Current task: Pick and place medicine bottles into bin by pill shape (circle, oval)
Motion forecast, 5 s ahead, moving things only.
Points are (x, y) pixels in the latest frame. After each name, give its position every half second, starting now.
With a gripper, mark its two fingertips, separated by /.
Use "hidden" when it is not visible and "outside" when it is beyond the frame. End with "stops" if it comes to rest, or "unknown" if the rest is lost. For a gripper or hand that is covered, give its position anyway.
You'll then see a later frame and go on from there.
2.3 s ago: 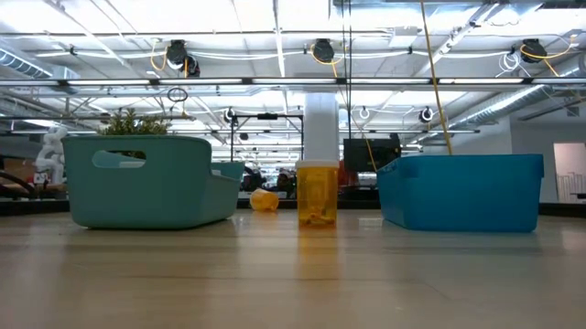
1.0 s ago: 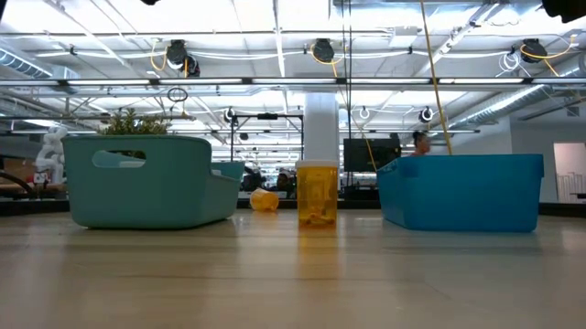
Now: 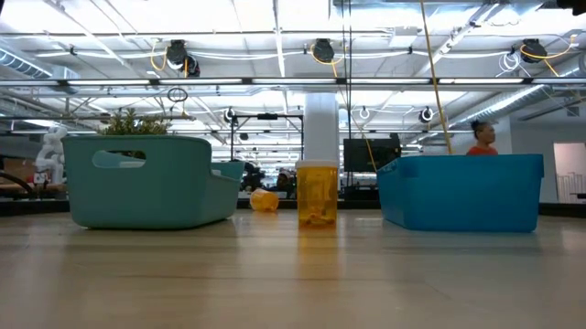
amber pill bottle with white cap: hidden hidden (301, 38) (290, 44) (279, 49) (283, 44) (325, 76) (377, 118) (429, 160) hidden hidden
robot's left gripper: outside outside (308, 62)/(308, 40) (286, 72)/(278, 44) (286, 75)/(277, 49) (290, 71)/(282, 44) (294, 70)/(287, 42) (264, 59)/(264, 42) (264, 72)/(266, 64) stops
robot's right gripper: outside outside outside/(355, 8) outside/(305, 33) (305, 9)/(286, 44) (301, 11)/(287, 38) (324, 17)/(308, 45) (395, 70)/(385, 83) (430, 126)/(428, 131) (444, 169)/(443, 171) (442, 168)/(441, 171)

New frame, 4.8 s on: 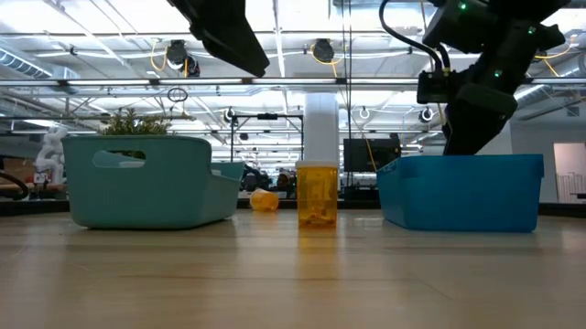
robot's left gripper: (265, 75)/(268, 67) (265, 75)/(268, 68) (263, 89)/(269, 87) (248, 114)/(261, 113) (241, 152)/(260, 149) (254, 180)/(275, 179) (251, 178)/(278, 180) (250, 184)/(280, 183) (257, 197)/(280, 196) (264, 196)/(280, 197) (249, 198)/(272, 203)
robot's right gripper: (444, 169)/(443, 171) (438, 153)/(437, 158) (408, 114)/(406, 117) (378, 93)/(380, 92) (380, 98)/(382, 97) (383, 102)/(384, 100) (383, 103)/(384, 100) (388, 111)/(388, 108) stops

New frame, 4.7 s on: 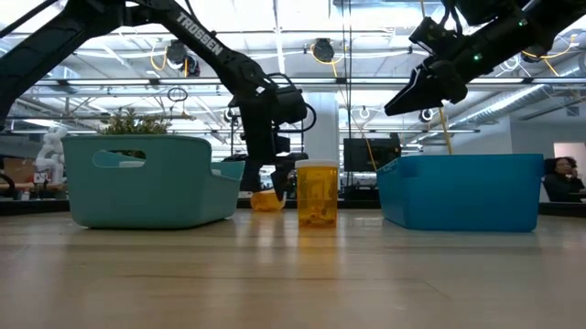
amber pill bottle with white cap: (267, 200) (267, 200) (266, 200) (274, 147) (285, 97) (296, 70) (288, 67) (285, 59) (289, 61) (292, 64) (327, 81)
robot's left gripper: (262, 197)/(281, 199) (250, 199)/(272, 204) (253, 202)/(267, 205) (261, 178)/(273, 180) (285, 91)/(289, 86) (291, 89)/(287, 80) (284, 89)/(275, 73) (282, 86)/(272, 67) (286, 82)/(276, 63) (287, 95)/(280, 74) (255, 78)/(246, 70)
robot's right gripper: (388, 110)/(388, 108) (390, 113)/(389, 110) (391, 114)/(390, 111) (393, 117)/(392, 114) (391, 106)/(387, 108) (364, 44)/(348, 48) (319, 49)/(306, 41) (310, 50)/(295, 40) (308, 47)/(296, 41) (309, 50)/(298, 50) (337, 60)/(328, 72)

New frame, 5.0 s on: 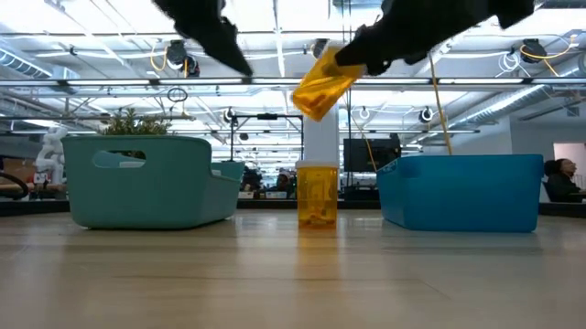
amber pill bottle with white cap: (327, 81) (394, 113) (402, 148) (411, 175) hidden (406, 178) hidden hidden hidden hidden hidden
robot's left gripper: (255, 78)/(246, 70) (247, 71)/(241, 63) (248, 71)/(242, 64) (253, 67)/(247, 59) (253, 67)/(247, 59) (253, 67)/(247, 59) (253, 67)/(247, 59) (254, 66)/(249, 58) (249, 80)/(247, 73) (239, 92)/(235, 87) (241, 90)/(236, 86)
robot's right gripper: (337, 60)/(328, 72) (391, 96)/(388, 103) (406, 144)/(404, 147) (409, 165)/(406, 166) (416, 169)/(413, 170) (404, 167)/(401, 168) (405, 171)/(402, 172) (383, 123)/(384, 127) (341, 128)/(345, 129) (310, 157)/(316, 158) (313, 168)/(318, 169)

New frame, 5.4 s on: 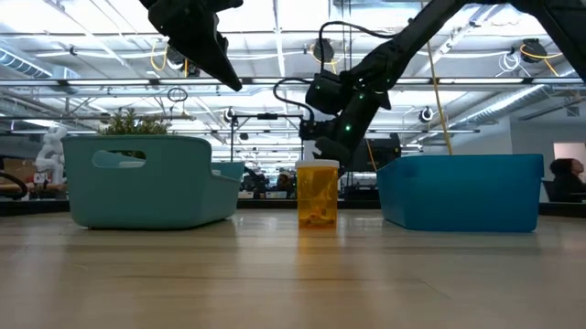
amber pill bottle with white cap: hidden hidden hidden hidden (404, 87) (449, 119) (463, 162) hidden hidden hidden hidden
robot's left gripper: (242, 90)/(237, 86) (241, 90)/(236, 86) (241, 90)/(236, 86) (241, 90)/(236, 86) (247, 85)/(245, 79) (247, 79)/(243, 70) (261, 62)/(259, 52) (263, 60)/(260, 47) (264, 50)/(259, 34) (278, 71)/(274, 58) (291, 54)/(290, 35)
robot's right gripper: (316, 195)/(322, 194) (318, 184)/(323, 184) (324, 183)/(327, 183) (345, 118)/(346, 125) (404, 61)/(401, 74) (448, 99)/(444, 108) (456, 158)/(453, 159) (461, 173)/(456, 173) (459, 156)/(454, 159) (450, 103)/(446, 117) (449, 89)/(444, 105)

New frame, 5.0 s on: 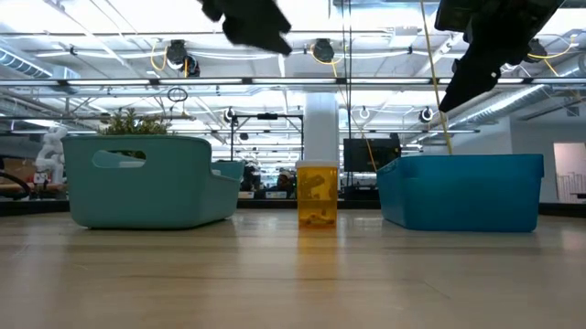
amber pill bottle with white cap: (317, 194) (317, 194) (317, 194) (317, 194) (318, 194) (324, 173) (351, 115) (385, 97) (409, 110) (413, 155) (411, 171)
robot's left gripper: (291, 54)/(290, 35) (305, 70)/(303, 50) (318, 143)/(318, 142) (320, 170)/(323, 173) (318, 172)/(320, 174) (323, 153)/(324, 153) (345, 99)/(349, 93) (381, 41)/(390, 30) (400, 95)/(412, 89) (403, 137)/(415, 136) (399, 148)/(411, 150)
robot's right gripper: (449, 89)/(444, 105) (450, 89)/(444, 105) (455, 94)/(449, 109) (455, 94)/(449, 109) (455, 94)/(449, 109) (460, 96)/(453, 111) (460, 56)/(455, 71) (459, 52)/(455, 63) (459, 50)/(454, 61) stops

